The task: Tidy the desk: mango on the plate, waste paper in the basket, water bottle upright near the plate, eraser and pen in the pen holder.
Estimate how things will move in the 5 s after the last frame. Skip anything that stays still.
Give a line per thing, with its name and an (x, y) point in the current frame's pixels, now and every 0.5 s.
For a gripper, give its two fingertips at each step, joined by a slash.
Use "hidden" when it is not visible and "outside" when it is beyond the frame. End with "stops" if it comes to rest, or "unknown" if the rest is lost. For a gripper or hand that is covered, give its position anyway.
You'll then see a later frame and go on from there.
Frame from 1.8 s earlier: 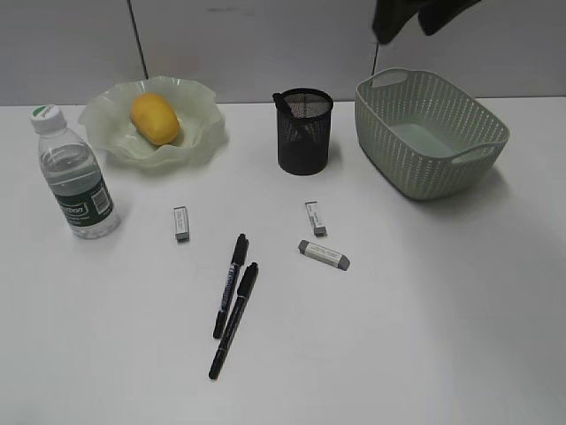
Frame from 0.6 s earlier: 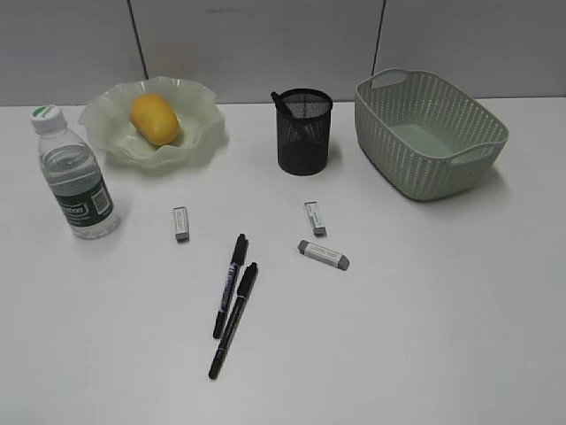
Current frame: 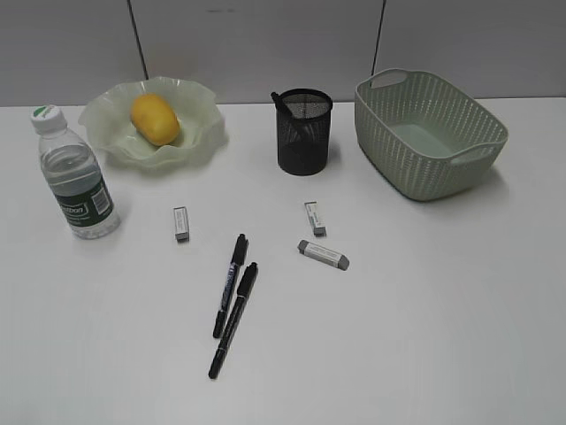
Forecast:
robot's left gripper: outside outside outside outside outside outside outside (110, 130)/(162, 128) (202, 220)/(244, 224) (225, 229)/(263, 233) (217, 238)/(255, 243)

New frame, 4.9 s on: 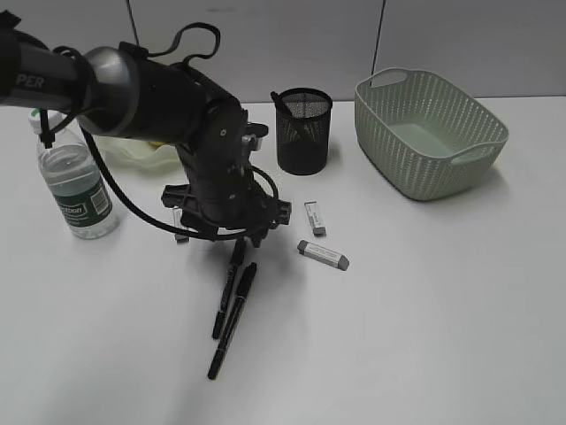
black marker with blue-white lettering: (230, 286) (224, 283) (234, 222) (275, 81) (301, 74) (298, 96) (306, 112) (305, 118) stops
robot's left gripper: (219, 234)/(257, 240) (219, 243)/(253, 247) (236, 206)/(246, 206) outside outside (308, 12)/(316, 15) (291, 10)/(330, 21) outside (2, 25)/(54, 35) outside outside

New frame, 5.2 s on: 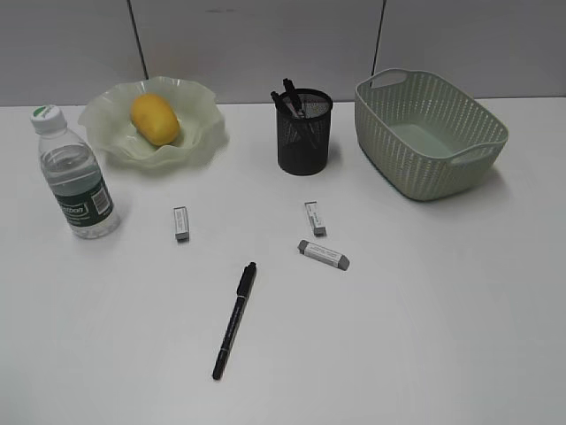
robot's right gripper: outside outside outside outside outside outside outside (399, 150)/(459, 149) (232, 246)/(283, 248) (231, 259)/(276, 261) (226, 260)/(267, 261)

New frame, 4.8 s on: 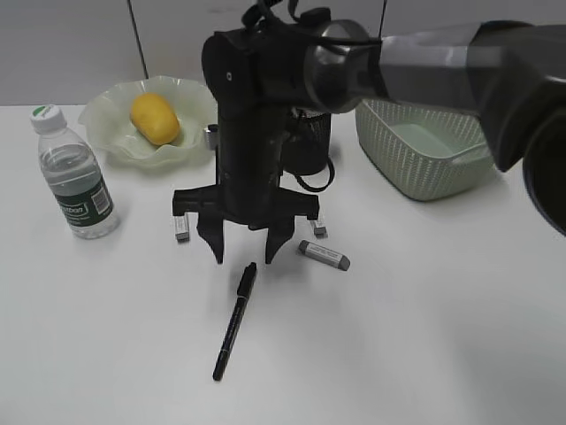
black marker pen: (234, 321) (234, 321) (234, 321) (232, 310) (229, 299) (229, 273) (255, 169) (282, 64) (283, 61) (299, 73) (305, 100)
robot's right gripper: (222, 255)/(265, 256) (225, 276)/(261, 279) (230, 279)/(253, 282) (230, 281)/(251, 285) (235, 285)/(252, 287) (229, 240)/(241, 241) (238, 147)/(251, 147) (275, 17)/(289, 15) outside (298, 15)/(308, 12) (297, 52)/(306, 49)

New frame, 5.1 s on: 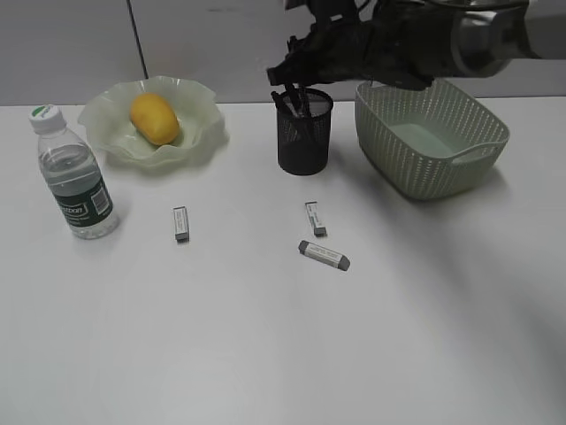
robot's right gripper: (296, 62)/(305, 58) (286, 69)/(319, 57) outside (510, 40)/(560, 30) outside outside stops

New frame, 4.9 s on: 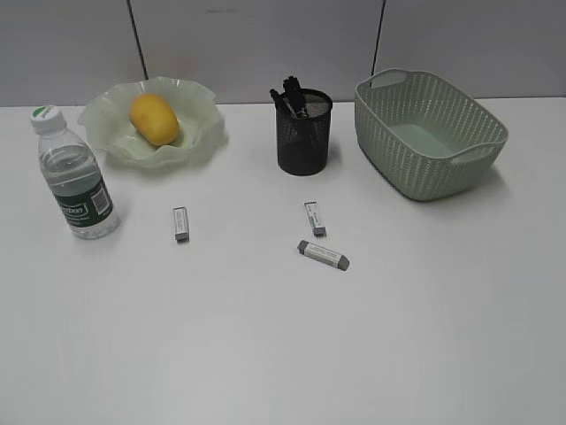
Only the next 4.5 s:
grey eraser with white sleeve: (315, 218) (315, 218) (315, 218) (315, 218) (315, 218) (315, 218) (315, 218) (315, 218) (315, 218) (314, 200)
robot's left gripper: outside outside outside (90, 126)/(146, 121) (210, 167)/(258, 164) (272, 179)/(315, 179) (292, 201)/(332, 197) (297, 207)/(333, 203) (301, 217)/(334, 213) (306, 219)/(317, 218)

